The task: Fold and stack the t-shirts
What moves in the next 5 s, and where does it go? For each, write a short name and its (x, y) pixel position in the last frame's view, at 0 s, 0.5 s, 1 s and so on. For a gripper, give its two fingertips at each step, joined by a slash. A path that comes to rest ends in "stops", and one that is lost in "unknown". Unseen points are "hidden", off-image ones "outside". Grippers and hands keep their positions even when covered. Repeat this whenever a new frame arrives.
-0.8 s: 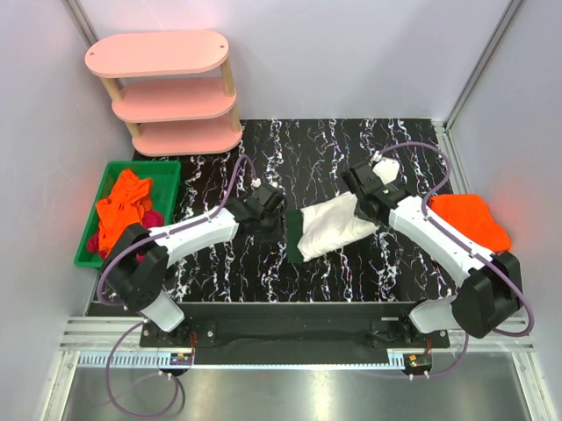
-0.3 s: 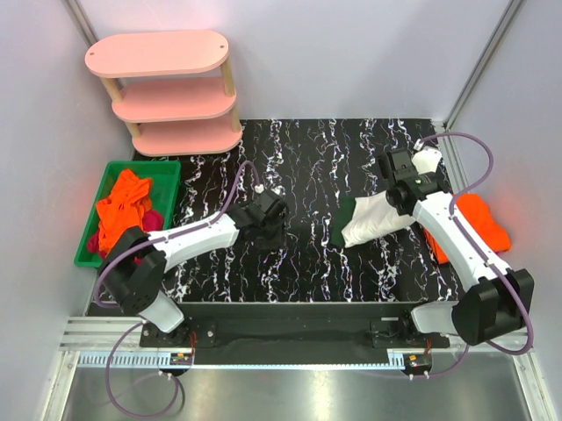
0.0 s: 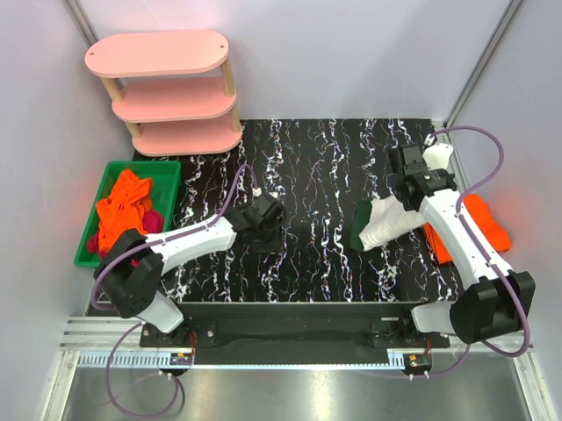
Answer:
folded white and green t-shirt: (394, 221) (421, 224) (433, 224) (441, 226) (444, 227) (445, 228) (446, 230) stops
robot's right gripper: (429, 199)/(429, 199) (463, 204)/(463, 204) (478, 199)/(478, 199) (480, 225)/(480, 225) (488, 221)/(488, 221) (494, 228)/(494, 228) (493, 240)/(495, 244) (478, 205)/(495, 228) (456, 228)/(456, 229) (444, 231)/(449, 242) (390, 179)/(417, 195)

